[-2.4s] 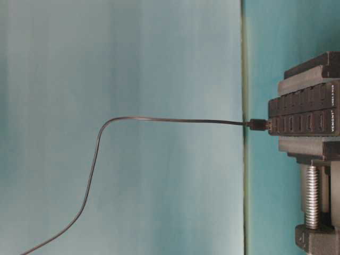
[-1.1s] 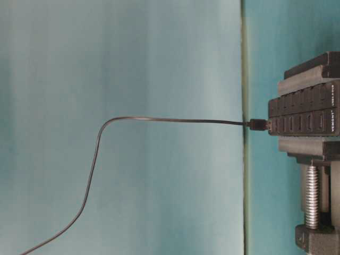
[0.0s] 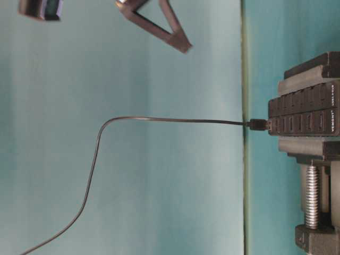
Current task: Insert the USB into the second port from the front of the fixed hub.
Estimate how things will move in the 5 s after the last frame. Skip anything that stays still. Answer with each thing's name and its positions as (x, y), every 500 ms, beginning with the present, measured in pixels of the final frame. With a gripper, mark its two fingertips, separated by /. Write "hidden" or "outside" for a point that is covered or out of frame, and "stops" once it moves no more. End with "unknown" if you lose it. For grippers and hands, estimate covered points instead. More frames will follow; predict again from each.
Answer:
black USB plug with cable: (260, 125) (260, 125) (260, 125) (260, 125) (260, 125) (260, 125) (260, 125) (260, 125) (260, 125) (259, 126) (237, 129)
black robot gripper: (189, 50)/(186, 50) (216, 79)/(214, 79) (234, 94)/(231, 95) (242, 103)/(240, 103) (249, 110)/(245, 110) (255, 118)/(250, 117) (262, 126)/(255, 124) (264, 129)/(258, 126) (262, 128)/(260, 126) (261, 128)/(259, 127) (237, 131)/(236, 130)

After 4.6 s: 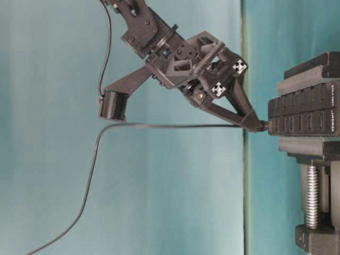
black USB plug with cable: (259, 126) (230, 130) (210, 125) (212, 126) (217, 127) (247, 124) (273, 123) (284, 123) (289, 123) (292, 120) (293, 119)
black robot gripper: (261, 129)/(259, 127) (230, 132)/(228, 131) (210, 129)/(208, 127) (211, 130)/(210, 128) (216, 130)/(214, 128) (247, 128)/(244, 126) (273, 129)/(269, 126) (285, 128)/(280, 125) (290, 127)/(285, 125) (295, 124)/(290, 122) (296, 123)/(291, 122)

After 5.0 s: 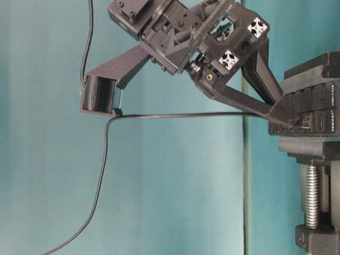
black USB plug with cable: (293, 119) (296, 121) (298, 123) stops
black robot gripper: (296, 123)/(291, 122) (299, 126)/(294, 124) (305, 127)/(300, 125) (308, 127)/(302, 125) (310, 127)/(302, 125) (315, 121)/(298, 120) (307, 118)/(290, 117) (298, 116)/(282, 114) (283, 104)/(266, 104) (255, 79)/(240, 84) (243, 78)/(229, 83)

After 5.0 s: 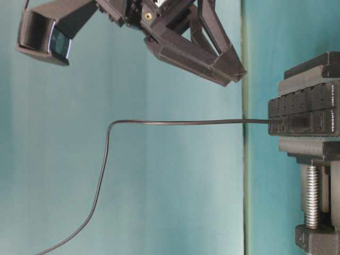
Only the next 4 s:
black robot gripper: (242, 78)/(228, 83) (237, 74)/(224, 81) (237, 73)/(224, 80) (239, 72)/(225, 79) (241, 70)/(227, 78) (243, 69)/(229, 77) (248, 68)/(233, 76) (252, 67)/(237, 75) (255, 66)/(239, 74)

